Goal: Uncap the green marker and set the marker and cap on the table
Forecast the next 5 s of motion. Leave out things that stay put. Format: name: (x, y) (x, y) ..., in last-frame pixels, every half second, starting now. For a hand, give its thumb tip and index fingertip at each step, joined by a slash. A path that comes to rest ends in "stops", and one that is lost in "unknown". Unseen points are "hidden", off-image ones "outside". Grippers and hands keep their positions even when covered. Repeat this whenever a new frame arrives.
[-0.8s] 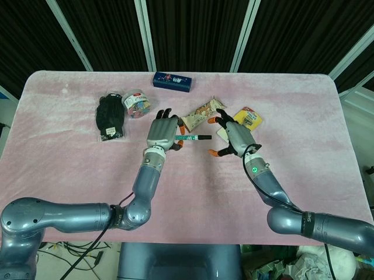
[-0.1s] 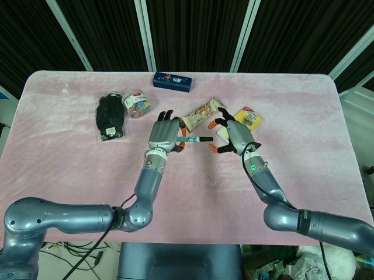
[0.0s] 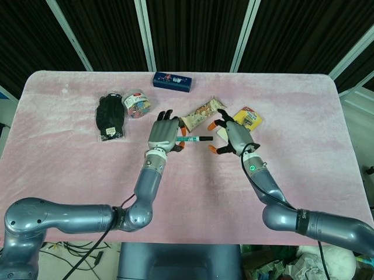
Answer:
green marker: (188, 139) (189, 140) (189, 140) (188, 140) (188, 139) (184, 138) (170, 147) (156, 159) (153, 162) stops
black marker cap: (206, 138) (207, 139) (206, 139) (206, 139) (209, 138) (219, 137) (226, 147) (220, 161) (216, 168) stops
left robot hand: (183, 141)/(185, 136) (183, 142)/(185, 137) (183, 142)/(185, 137) (183, 142)/(185, 137) (183, 141)/(184, 136) (179, 140)/(180, 135) (165, 149)/(166, 144) (151, 160)/(153, 156) (150, 171)/(154, 144) (142, 157)/(148, 118) (88, 172)/(90, 131)
right robot hand: (209, 145)/(209, 129) (209, 142)/(208, 132) (209, 142)/(210, 136) (209, 141)/(210, 137) (212, 141)/(213, 136) (223, 140)/(224, 135) (230, 149)/(231, 145) (222, 163)/(223, 159) (217, 174)/(221, 148) (264, 152)/(275, 115) (306, 174)/(318, 134)

